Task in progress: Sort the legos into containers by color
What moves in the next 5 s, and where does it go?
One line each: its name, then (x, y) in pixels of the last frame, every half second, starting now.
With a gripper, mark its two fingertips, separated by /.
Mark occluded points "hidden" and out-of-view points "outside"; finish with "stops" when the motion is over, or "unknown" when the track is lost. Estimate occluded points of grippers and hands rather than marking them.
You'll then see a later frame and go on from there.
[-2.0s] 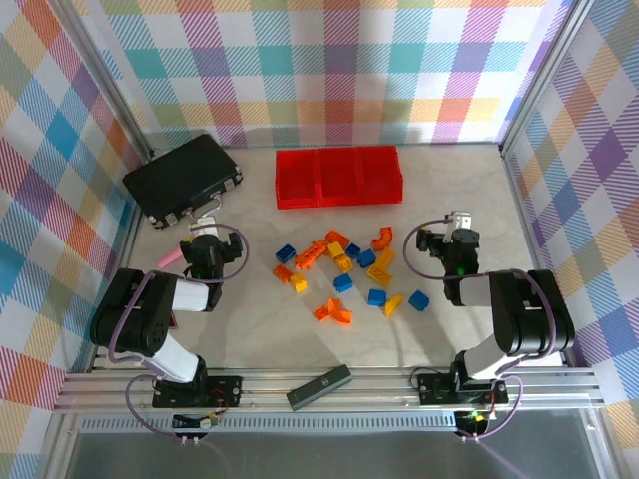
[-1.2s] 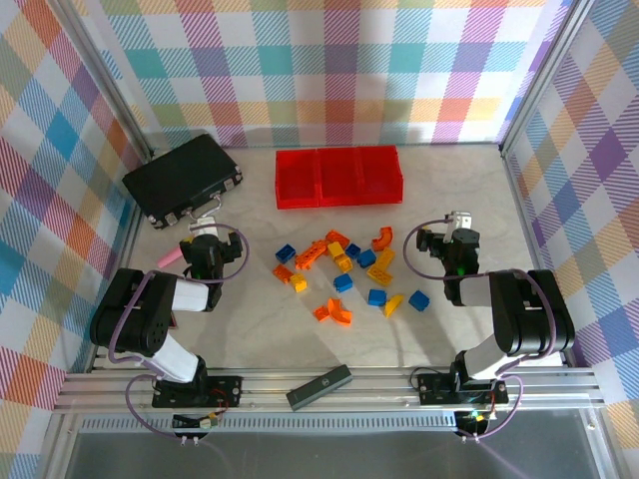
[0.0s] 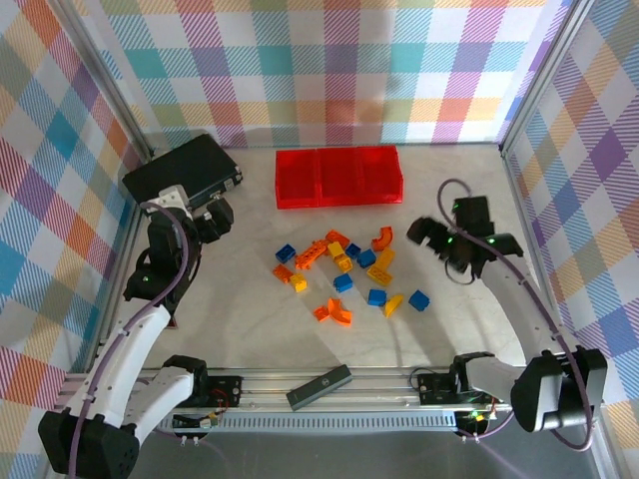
blue square lego brick: (419, 300) (419, 300) (419, 300) (416, 292) (404, 238) (384, 177) (376, 176) (375, 179) stops
robot's left gripper: (185, 217)/(220, 203) (208, 229)/(240, 218) (207, 230)/(239, 219) (208, 231)/(240, 220) (205, 232)/(238, 222) (201, 232)/(234, 221) (201, 235)/(234, 224) (199, 235)/(233, 225) (196, 231)/(231, 221) (227, 235)/(259, 230) (273, 262)/(304, 262)
robot's right gripper: (414, 235)/(443, 254) (415, 303)/(444, 323) (406, 294)/(431, 310) (409, 294)/(424, 302) (399, 236)/(412, 242) (378, 173)/(390, 178) (373, 167)/(385, 171) (373, 171)/(386, 176) (372, 163)/(390, 169) (383, 162)/(403, 170) (389, 217)/(411, 226)

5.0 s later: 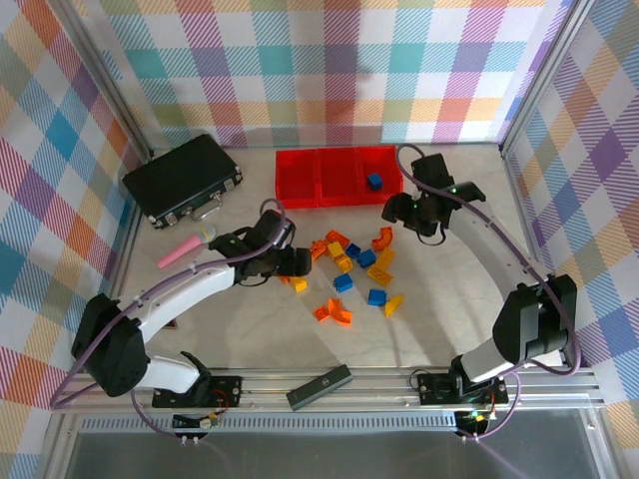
yellow square lego brick: (299, 283) (299, 283) (299, 283) (299, 284) (300, 283) (302, 279) hidden hidden (304, 188) stops
robot's left gripper: (272, 260)/(303, 261) (283, 273)/(309, 273) (288, 279)/(305, 278) (288, 279)/(305, 279) (291, 280)/(305, 279) (297, 255)/(310, 255) (289, 199)/(301, 199) (289, 179)/(301, 180) (288, 180)/(301, 180) (288, 175)/(304, 175) (275, 154)/(293, 152)
robot's right gripper: (389, 216)/(410, 225) (389, 213)/(411, 223) (391, 216)/(413, 226) (394, 215)/(416, 225) (394, 215)/(416, 225) (396, 213)/(418, 223) (400, 211)/(422, 222) (407, 211)/(430, 222) (408, 211)/(431, 222) (409, 211)/(432, 221) (404, 217)/(427, 227)

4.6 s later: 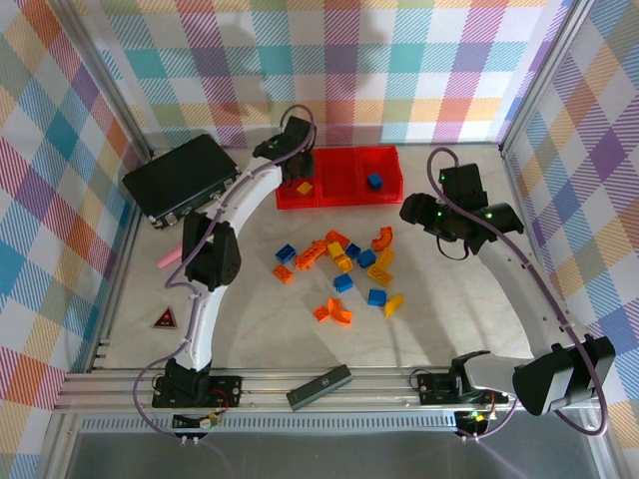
robot's left gripper: (287, 166)/(304, 166) (270, 169)/(289, 166) (250, 207)/(270, 202) (239, 240)/(259, 235) (259, 270)/(278, 265) (272, 273)/(291, 268) (273, 275)/(290, 270) (275, 279)/(287, 276) (279, 246)/(291, 244) (313, 193)/(325, 193) (332, 182)/(344, 184)
robot's right gripper: (408, 211)/(431, 222) (399, 221)/(422, 231) (369, 236)/(392, 244) (335, 252)/(358, 255) (336, 247)/(359, 248) (371, 237)/(395, 243) (380, 233)/(404, 240) (383, 233)/(406, 241) (386, 231)/(409, 239) (387, 239)/(410, 248) (389, 237)/(412, 245)

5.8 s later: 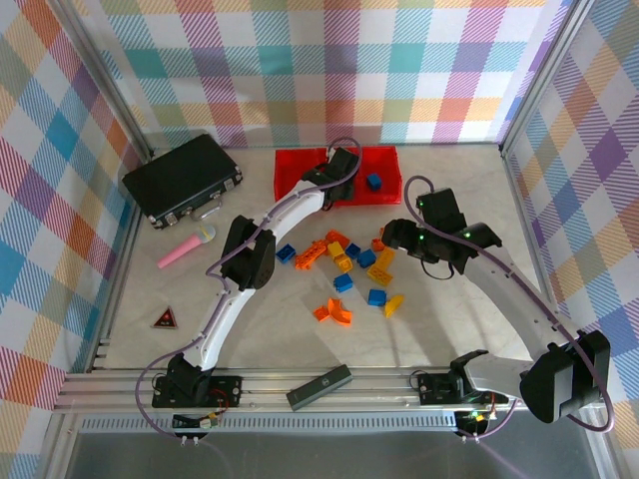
robot's left gripper: (330, 185)/(343, 187) (330, 162)/(345, 163) (304, 159)/(321, 157) (277, 216)/(294, 213) (265, 231)/(283, 228) (263, 230)/(281, 227) (263, 230)/(281, 227) (263, 230)/(281, 227) stops
robot's right gripper: (389, 237)/(412, 245) (389, 237)/(412, 245) (387, 238)/(411, 247) (373, 243)/(398, 249) (358, 248)/(382, 248) (356, 256)/(377, 254) (354, 263)/(375, 259) (357, 262)/(375, 258) (358, 251)/(373, 248) (365, 194)/(381, 194) (360, 247)/(381, 246)

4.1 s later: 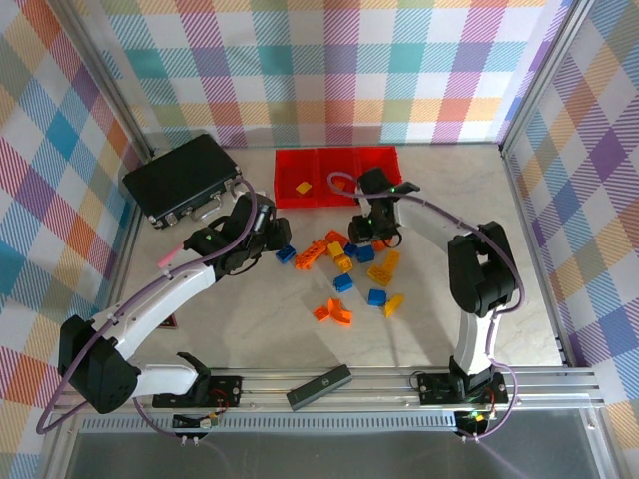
blue square lego brick: (365, 253) (365, 253) (365, 253) (365, 253) (365, 253) (365, 250) hidden (374, 185) stops
robot's right gripper: (357, 239)/(372, 237) (363, 205)/(380, 204) (358, 248)/(380, 248) (355, 254)/(376, 253) (357, 259)/(375, 258) (358, 255)/(372, 254) (366, 204)/(380, 203) (373, 182)/(386, 184) (369, 182)/(383, 183) (369, 181)/(390, 183) (377, 194)/(400, 198)

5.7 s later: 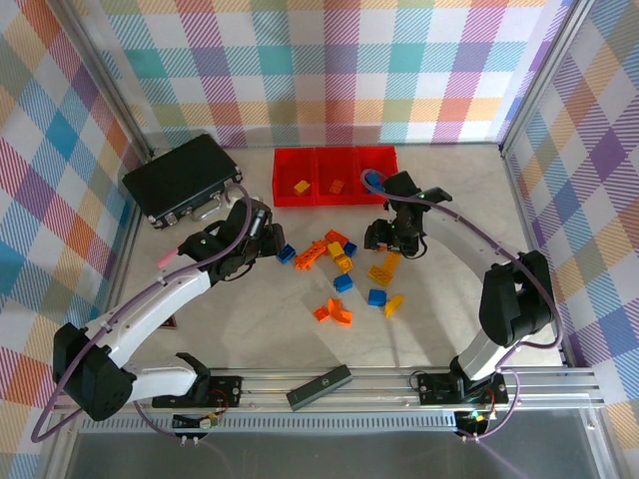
blue square lego brick: (342, 282) (342, 282) (342, 282) (342, 282) (342, 282) (342, 282) (344, 265) (345, 248) (346, 232) (373, 180) (374, 179)
robot's left gripper: (256, 237)/(275, 234) (256, 239)/(275, 236) (256, 241)/(275, 238) (259, 243)/(278, 240) (258, 243)/(277, 239) (249, 239)/(269, 235) (248, 240)/(269, 236) (247, 241)/(268, 237) (247, 241)/(267, 237) (243, 243)/(264, 239) (240, 246)/(262, 242)
robot's right gripper: (372, 247)/(394, 251) (371, 263)/(393, 267) (366, 272)/(389, 274) (357, 277)/(380, 278) (340, 273)/(364, 272) (332, 285)/(357, 282) (333, 285)/(353, 282) (332, 274)/(348, 271) (338, 228)/(353, 227) (365, 180)/(379, 182) (365, 173)/(379, 176)

